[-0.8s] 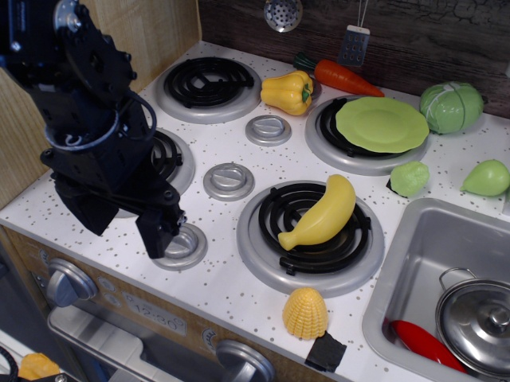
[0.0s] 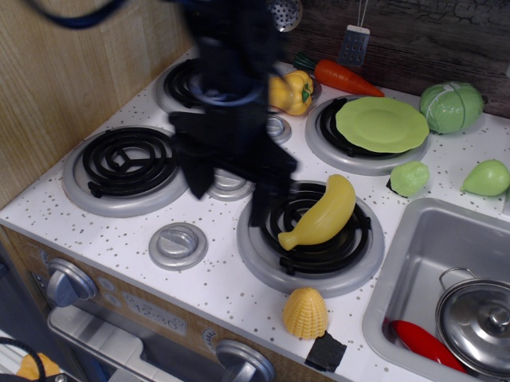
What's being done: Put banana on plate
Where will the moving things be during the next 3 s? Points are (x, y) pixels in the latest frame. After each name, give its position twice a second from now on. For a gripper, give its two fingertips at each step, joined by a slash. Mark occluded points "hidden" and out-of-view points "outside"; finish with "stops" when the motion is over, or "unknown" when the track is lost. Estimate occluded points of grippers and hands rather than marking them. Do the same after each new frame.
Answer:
yellow toy banana: (325, 215) (325, 215) (320, 211) (326, 176) (348, 125) (368, 113) (378, 121)
black robot gripper: (199, 197)/(256, 225) (259, 200)/(315, 225) (279, 216)/(328, 236) (292, 195)/(334, 211) (317, 150)/(353, 164) (334, 132)/(373, 144) (341, 133)/(382, 144)

